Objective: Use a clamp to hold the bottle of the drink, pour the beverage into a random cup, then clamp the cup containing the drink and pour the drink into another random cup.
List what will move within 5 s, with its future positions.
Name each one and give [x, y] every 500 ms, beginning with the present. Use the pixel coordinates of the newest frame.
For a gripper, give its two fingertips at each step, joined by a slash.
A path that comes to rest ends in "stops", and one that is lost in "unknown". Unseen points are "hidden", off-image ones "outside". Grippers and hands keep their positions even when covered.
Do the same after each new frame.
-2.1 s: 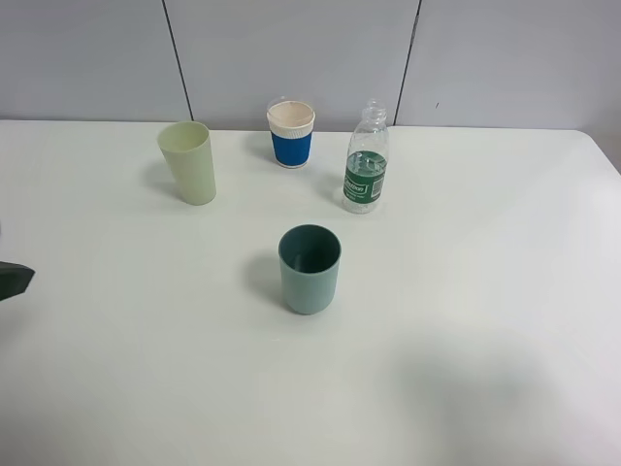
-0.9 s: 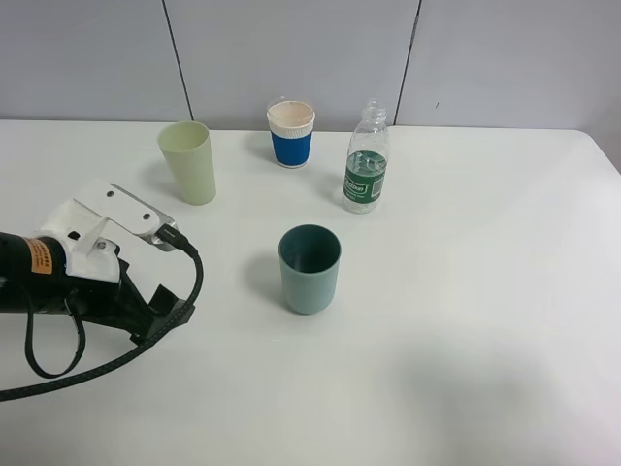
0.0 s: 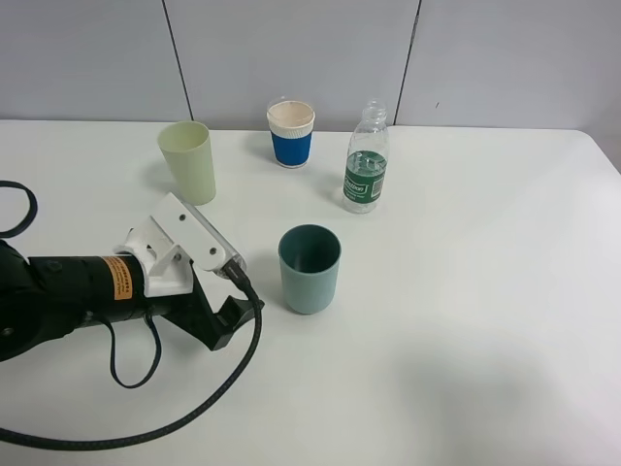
teal plastic cup: [310, 269] [310, 269] [310, 269] [310, 269] [310, 269] [314, 272] [314, 273] [301, 240] [247, 194] [187, 155] [177, 153]
black two-finger gripper: [264, 304]/[243, 273] [294, 313]/[246, 251] [308, 312]/[262, 252] [325, 301]/[281, 244] [340, 309]/[294, 248] [339, 302]/[303, 256] [339, 301]/[304, 257] [328, 262]/[289, 226] [281, 205]/[232, 188] [227, 157]/[173, 157] [216, 152]/[162, 154]

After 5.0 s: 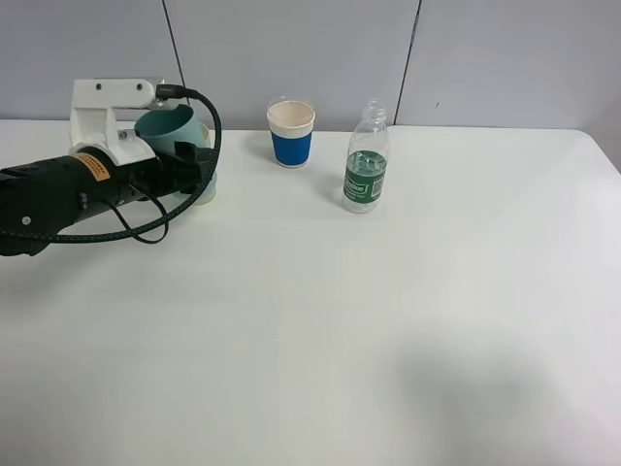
teal plastic cup: [177, 152] [147, 166] [110, 157] [113, 98] [130, 94] [131, 89] [127, 83] [126, 80] [125, 77] [122, 74] [120, 69]
black two-finger gripper: [215, 151]/[161, 153] [184, 167]/[133, 166] [151, 165]/[101, 155] [145, 114]/[107, 88] [158, 112]/[123, 81] [158, 114]/[127, 73] [152, 113]/[126, 66] [148, 112]/[126, 61] [146, 111]/[125, 57] [142, 109]/[124, 53] [138, 107]/[123, 48]

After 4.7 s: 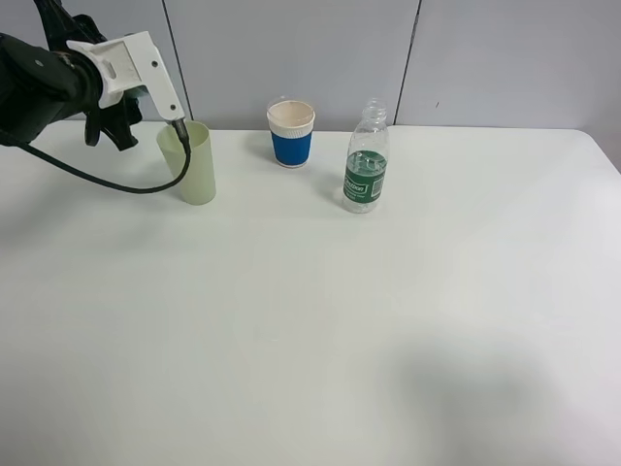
teal plastic cup: [121, 72] [119, 67] [116, 61] [118, 57] [122, 54] [133, 46] [142, 42] [154, 37] [155, 41] [155, 61] [139, 101]
black two-finger gripper: [141, 109]/[123, 51] [137, 106]/[122, 45] [130, 102]/[119, 39] [128, 98]/[116, 33] [127, 95]/[114, 27] [131, 88]/[123, 16] [134, 83]/[134, 12] [137, 75]/[148, 6] [137, 78]/[150, 9] [158, 97]/[153, 38] [160, 132]/[133, 82]

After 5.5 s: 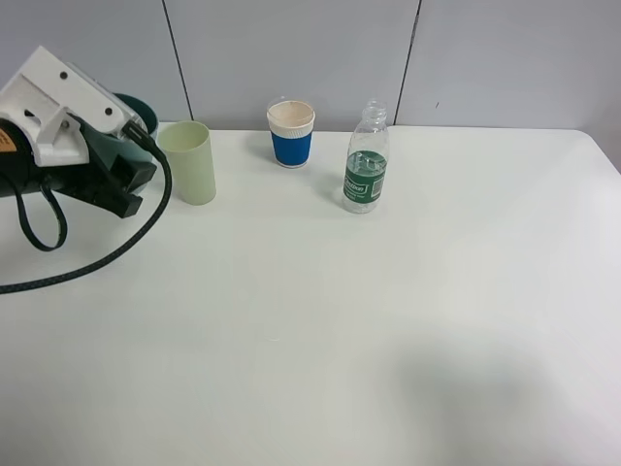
teal plastic cup: [119, 144] [165, 166] [211, 188] [218, 219] [222, 235] stops
black two-finger gripper: [156, 168]/[110, 126] [198, 184]/[152, 153] [241, 200]/[194, 181] [247, 238]/[203, 207] [250, 255]/[207, 220] [254, 260]/[209, 222] [211, 234]/[154, 202] [165, 206]/[97, 180] outside outside outside

